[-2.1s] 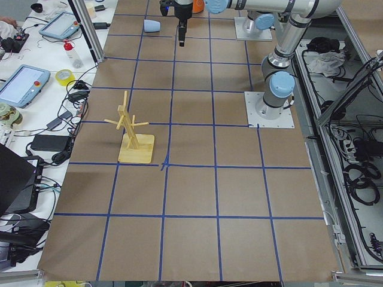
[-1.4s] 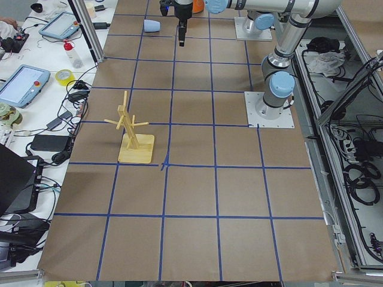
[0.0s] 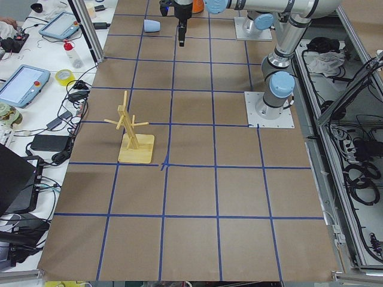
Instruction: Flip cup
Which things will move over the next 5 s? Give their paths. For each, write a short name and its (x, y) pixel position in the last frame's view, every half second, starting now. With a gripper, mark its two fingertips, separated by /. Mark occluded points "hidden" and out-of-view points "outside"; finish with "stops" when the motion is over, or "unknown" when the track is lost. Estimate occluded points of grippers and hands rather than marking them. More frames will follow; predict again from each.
light blue cup: (152, 26) (152, 26) (152, 26) (152, 26) (152, 26) (151, 26) (151, 26) (152, 32) (159, 50) (163, 60) (166, 67)
left gripper: outside outside outside outside (149, 28)/(150, 22) (151, 29)/(149, 23) (153, 30)/(149, 24) (157, 36)/(150, 31) (164, 51)/(154, 49) (169, 60)/(157, 59) (173, 66)/(160, 65)

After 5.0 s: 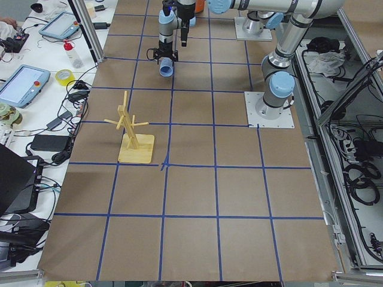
light blue cup: (166, 67) (165, 67) (165, 68) (165, 68) (165, 68) (164, 67) (164, 65) (163, 63) (159, 65) (155, 67) (150, 72)
left gripper: (173, 66)/(160, 65) (173, 49)/(158, 47) outside outside outside outside outside outside outside outside outside
right gripper: (184, 47)/(184, 41) (185, 47)/(185, 41) (174, 56)/(174, 51) (161, 67)/(161, 62) (155, 74)/(156, 69) (159, 75)/(160, 70) (160, 71)/(161, 67) (161, 67)/(162, 64) (158, 65)/(158, 63) (153, 64)/(154, 62) (148, 67)/(149, 64)

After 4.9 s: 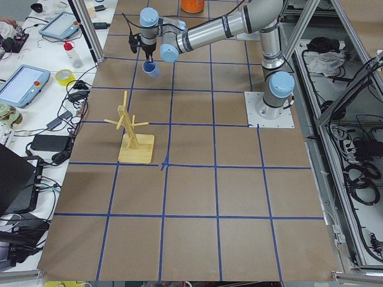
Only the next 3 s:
light blue cup: (151, 69) (146, 80) (141, 90) (137, 95) (138, 96) (140, 98) (142, 99)
right gripper: (150, 64)/(150, 62) (144, 74)/(145, 71) (139, 84)/(140, 81) (135, 88)/(136, 86) (135, 89)/(137, 86) (137, 91)/(138, 87) (138, 91)/(139, 87)

